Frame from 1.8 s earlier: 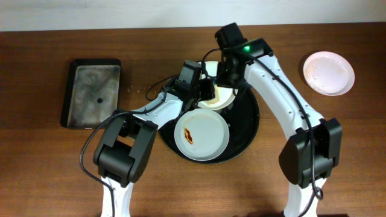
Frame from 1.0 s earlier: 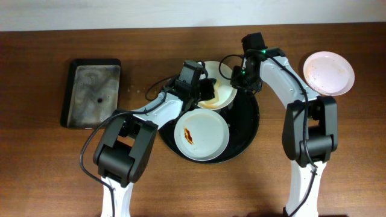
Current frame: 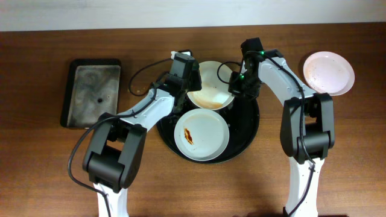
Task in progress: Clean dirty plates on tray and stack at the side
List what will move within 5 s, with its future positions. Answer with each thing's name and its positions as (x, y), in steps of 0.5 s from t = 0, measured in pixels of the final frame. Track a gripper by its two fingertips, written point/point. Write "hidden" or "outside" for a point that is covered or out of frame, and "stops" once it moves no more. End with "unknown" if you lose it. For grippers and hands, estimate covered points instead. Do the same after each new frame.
cream plate: (211, 85) (211, 85) (211, 85) (211, 85) (211, 86) (212, 86) (213, 90) (215, 95) (217, 95) (217, 95) (215, 88)
pale blue plate: (201, 134) (201, 134) (201, 134) (201, 134) (201, 134) (201, 135) (202, 140) (207, 146) stops
yellow and green sponge: (193, 80) (202, 84) (201, 83) (197, 81) (196, 81) (190, 77) (199, 73) (203, 70) (202, 84) (203, 90) (200, 84)
round black tray: (208, 116) (208, 116) (208, 116) (208, 116) (208, 116) (208, 116) (209, 121) (210, 127) stops
robot's left gripper: (195, 77)/(195, 77) (208, 77)/(208, 77) (200, 78)/(200, 78) (180, 61)/(180, 61) (200, 78)/(200, 78) (188, 64)/(188, 64) (197, 69)/(197, 69) (201, 68)/(201, 68) (203, 82)/(203, 82) (204, 89)/(204, 89) (197, 77)/(197, 77)
robot's right gripper: (234, 96)/(234, 96) (234, 96)/(234, 96) (234, 96)/(234, 96) (234, 97)/(234, 97) (234, 97)/(234, 97) (234, 98)/(234, 98) (235, 100)/(235, 100) (239, 103)/(239, 103) (242, 104)/(242, 104) (241, 102)/(241, 102) (237, 100)/(237, 100)

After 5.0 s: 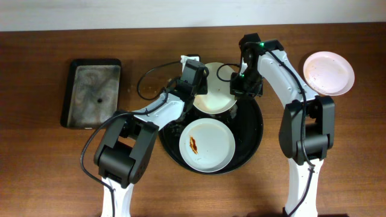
cream plate: (215, 88) (213, 93) (219, 90) (231, 66) (226, 71) (221, 75) (215, 79) (213, 81) (215, 93) (219, 77) (258, 55)
yellow and green sponge: (200, 84) (186, 78) (171, 63) (144, 61) (130, 60) (117, 59) (103, 57) (104, 58) (104, 59) (105, 62) (106, 66)
robot's left gripper: (197, 77)/(197, 77) (179, 64)/(179, 64) (162, 60)/(162, 60) (142, 59)/(142, 59) (111, 54)/(111, 54) (102, 54)/(102, 54) (101, 55)/(101, 55) (102, 56)/(102, 56) (102, 57)/(102, 57) (103, 60)/(103, 60) (104, 64)/(104, 64)
robot's right gripper: (237, 100)/(237, 100) (238, 101)/(238, 101) (245, 89)/(245, 89) (251, 54)/(251, 54) (234, 51)/(234, 51) (223, 70)/(223, 69) (218, 67)/(218, 67) (216, 69)/(216, 69) (223, 77)/(223, 76) (242, 69)/(242, 69) (284, 55)/(284, 55)

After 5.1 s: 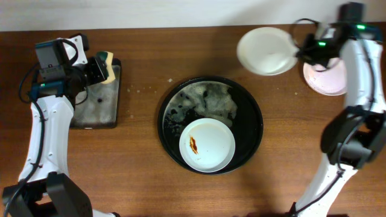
cream plate: (268, 51) (320, 56) (330, 60) (329, 70) (329, 73) stops
pale blue plate: (207, 145) (207, 145) (207, 145) (207, 145) (207, 145) (207, 145) (207, 145) (207, 145) (207, 145) (207, 145) (208, 135)
yellow and green sponge: (107, 67) (107, 71) (114, 72) (119, 72) (120, 71) (123, 71) (124, 71) (124, 71) (124, 71) (124, 71) (133, 74)
robot's left gripper: (105, 65)/(105, 65) (105, 69)/(105, 69) (116, 70)/(116, 70) (117, 70)/(117, 70) (114, 67)/(114, 67) (122, 70)/(122, 70) stops
robot's right gripper: (302, 55)/(302, 56) (357, 66)/(357, 66) (352, 75)/(352, 75) (348, 68)/(360, 81) (345, 59)/(358, 69) (263, 78)/(275, 78) (233, 122)/(244, 118) (229, 135)/(238, 131) (229, 135)/(236, 131) (228, 135)/(228, 135) (230, 111)/(231, 111)

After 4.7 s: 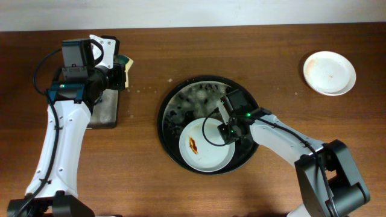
pale blue plate: (207, 145) (209, 129) (210, 118) (208, 118) stops
yellow and green sponge: (124, 71) (138, 76) (158, 85) (188, 106) (194, 108) (200, 109) (203, 109) (203, 109) (195, 108) (188, 104) (188, 104)
robot's left gripper: (122, 69)/(122, 69) (128, 70)/(128, 70) (152, 82)/(152, 82) (188, 104)/(188, 104) (195, 109)/(195, 109) (200, 105)/(200, 105) (205, 108)/(205, 108) (204, 107)/(204, 107) (193, 108)/(193, 108) (179, 94)/(179, 94) (188, 102)/(188, 102)
robot's right gripper: (229, 132)/(229, 132) (237, 106)/(238, 106) (234, 115)/(235, 115) (233, 116)/(233, 116) (232, 116)/(232, 116) stops

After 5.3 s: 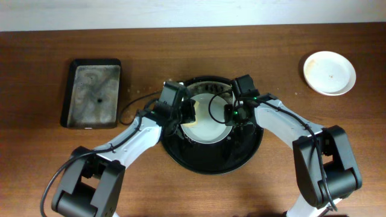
yellow and green sponge: (191, 113) (189, 108) (188, 102) (192, 105) (197, 107) (201, 109) (197, 107) (194, 104) (194, 102) (199, 109) (198, 107)
robot's left gripper: (191, 111)/(191, 111) (193, 110)/(193, 110) (186, 100)/(186, 100) (176, 91)/(176, 91) (193, 106)/(193, 106) (199, 106)/(199, 106) (197, 103)/(197, 103) (189, 90)/(189, 90) (193, 96)/(193, 96) (200, 108)/(200, 108) (196, 103)/(196, 103)

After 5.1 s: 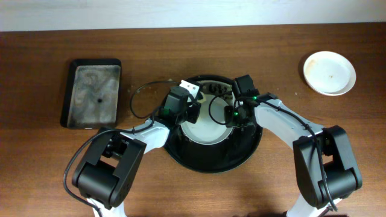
pale blue plate: (207, 119) (207, 120) (212, 114) (224, 98) (225, 89) (220, 84) (217, 82) (215, 84) (215, 84) (238, 72) (256, 63)
yellow and green sponge: (197, 105) (193, 104) (180, 98) (153, 82) (132, 77) (116, 78) (113, 78) (113, 78) (113, 78) (113, 83) (114, 87)
robot's left gripper: (195, 101)/(195, 101) (191, 91)/(191, 91) (178, 88)/(178, 88) (156, 79)/(156, 79) (124, 76)/(124, 76) (112, 77)/(112, 77) (112, 76)/(112, 76) (112, 77)/(112, 77) (112, 77)/(112, 77) (112, 78)/(112, 78) (113, 88)/(113, 88)
robot's right gripper: (233, 121)/(233, 121) (232, 121)/(232, 121) (233, 122)/(233, 122) (250, 98)/(250, 98) (239, 72)/(239, 72) (224, 70)/(224, 70) (219, 70)/(219, 70) (217, 72)/(217, 72) (217, 73)/(217, 73) (235, 70)/(235, 70) (312, 59)/(312, 59)

